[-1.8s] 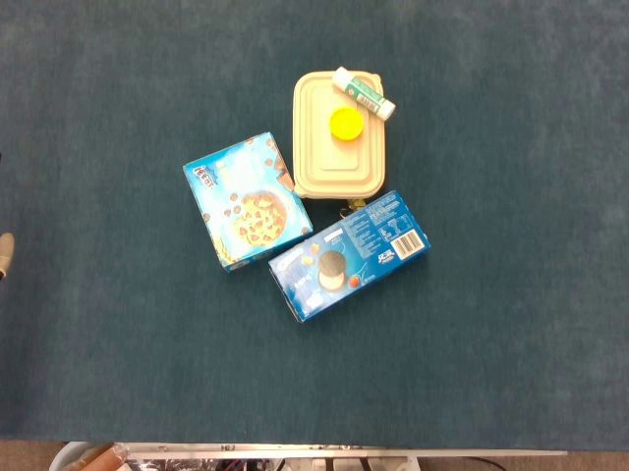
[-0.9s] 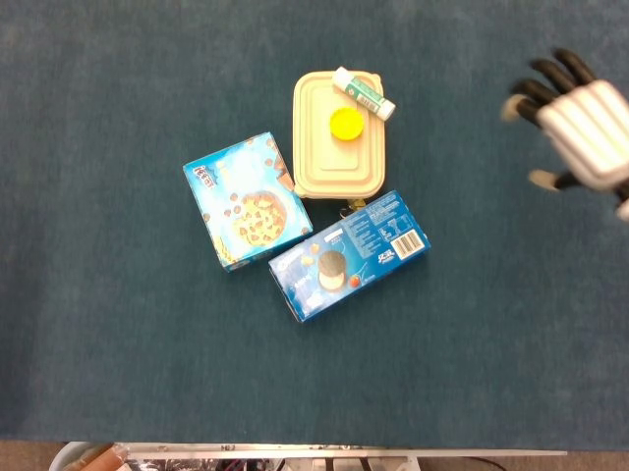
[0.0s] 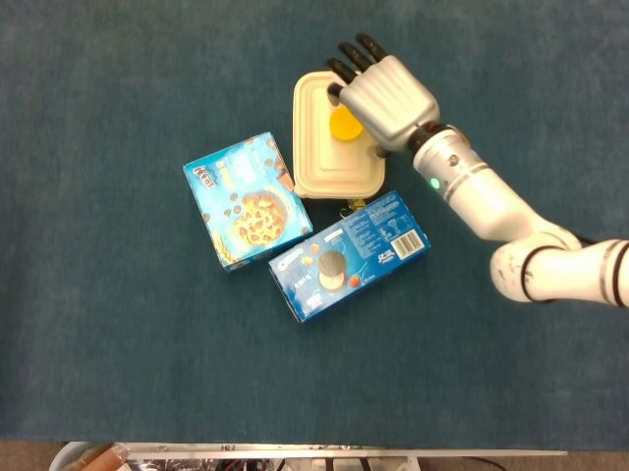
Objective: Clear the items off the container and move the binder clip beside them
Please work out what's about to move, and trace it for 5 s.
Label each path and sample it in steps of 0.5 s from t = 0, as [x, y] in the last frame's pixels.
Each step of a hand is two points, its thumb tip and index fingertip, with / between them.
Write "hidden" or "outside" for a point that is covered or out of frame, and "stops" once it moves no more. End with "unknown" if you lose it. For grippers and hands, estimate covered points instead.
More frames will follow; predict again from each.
yellow bottle cap: [346, 124] [346, 124] [343, 122] [344, 122] [345, 120] [390, 121] [493, 130] [521, 150] [518, 163] [509, 166] hidden
right robot hand: [371, 150]/[334, 101] [365, 145]/[326, 99] [355, 143]/[324, 103] [350, 141]/[324, 106] [349, 140]/[326, 108] [393, 142]/[371, 109] [494, 153]/[475, 117] [522, 172]/[503, 137] [525, 182]/[505, 144] [495, 160]/[473, 113] [444, 137]/[423, 89]

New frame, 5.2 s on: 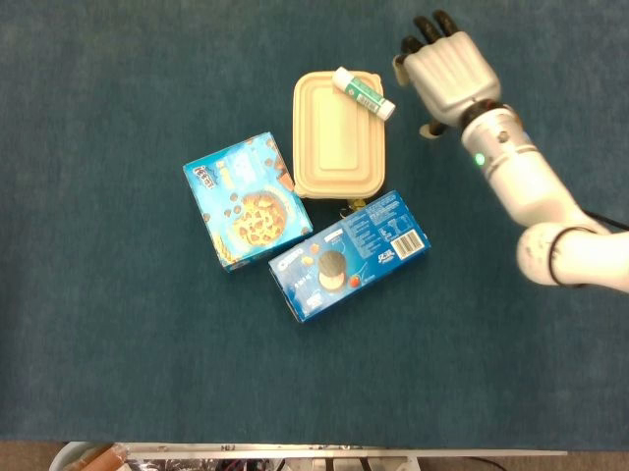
green and white glue stick: [364, 93] [364, 93] [364, 93] [364, 93] [362, 97] [361, 99] [362, 97] [369, 94] [413, 88] [492, 104] [500, 127]
right robot hand: [424, 131]/[403, 82] [397, 129]/[379, 78] [366, 129]/[371, 78] [367, 123]/[374, 74] [348, 131]/[354, 83] [365, 117]/[354, 83] [369, 112]/[355, 87] [376, 109]/[362, 84] [418, 103]/[405, 78] [500, 117]/[487, 93] [508, 139]/[494, 117]

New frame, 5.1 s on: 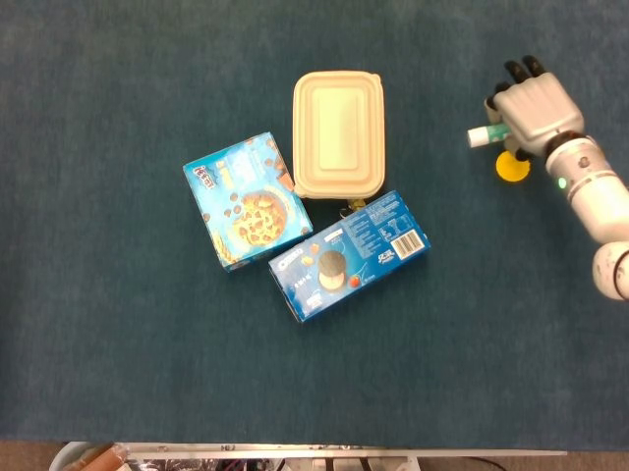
green and white glue stick: [502, 132] [510, 135] [515, 142] stops
right robot hand: [509, 143]/[495, 122] [517, 146]/[503, 125] [525, 152]/[507, 126] [503, 147]/[482, 113] [473, 163]/[430, 98] [452, 188]/[387, 116] [439, 194]/[364, 129] [411, 186]/[345, 127] [396, 183]/[334, 122] [382, 181]/[322, 120] [366, 176]/[306, 118]

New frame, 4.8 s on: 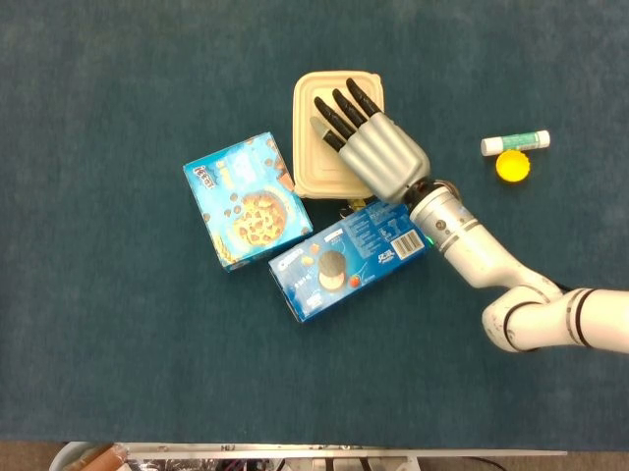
beige lidded food container: [338, 134] [316, 121] [305, 112] [297, 103] [298, 103] [294, 101] [265, 107] [219, 135] [206, 165] [212, 173] [216, 178]
right robot hand: [374, 181]/[313, 120] [355, 169]/[297, 115] [340, 150]/[279, 92] [331, 137]/[273, 75] [328, 136]/[289, 91] [324, 132]/[293, 88] [298, 141]/[263, 91] [253, 170]/[213, 124] [244, 202]/[196, 161] [270, 212]/[203, 159] [315, 222]/[231, 160]

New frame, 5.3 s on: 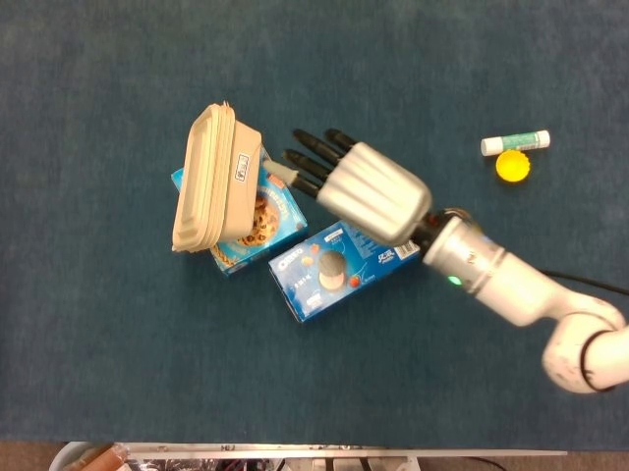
blue Oreo box: [349, 256] [349, 256] [348, 258] [346, 266] [344, 276] [341, 278] [313, 291] [274, 308] [267, 310] stops
right robot hand: [359, 229]/[265, 164] [418, 236]/[338, 174] [425, 243]/[349, 187] [419, 267]/[343, 214] [432, 282]/[351, 226] [466, 284]/[385, 227] [450, 313]/[368, 261] [407, 310]/[326, 258] [393, 277]/[319, 221] [394, 237]/[329, 184] [378, 222]/[331, 186]

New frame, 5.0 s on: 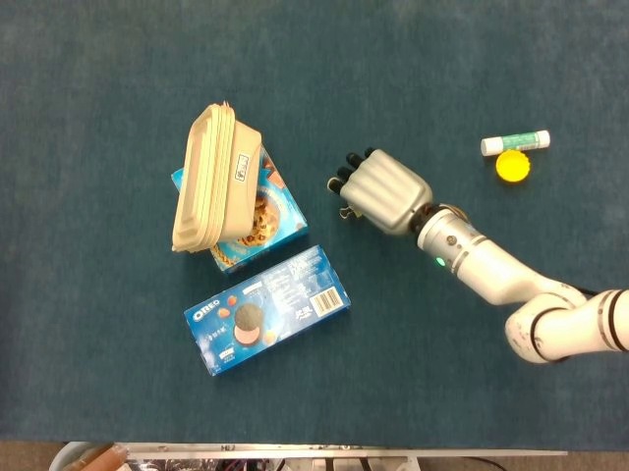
yellow binder clip: [355, 206] [355, 206] [355, 206] [355, 206] [355, 206] [355, 206] hidden [379, 178] [378, 172] hidden hidden
right robot hand: [378, 222]/[331, 186] [374, 220]/[337, 187] [369, 219]/[334, 188] [365, 217]/[335, 190] [361, 215]/[337, 192] [359, 213]/[343, 195] [367, 205]/[354, 189] [400, 186]/[387, 174] [428, 181]/[406, 163] [393, 206]/[351, 176] [384, 210]/[348, 184]

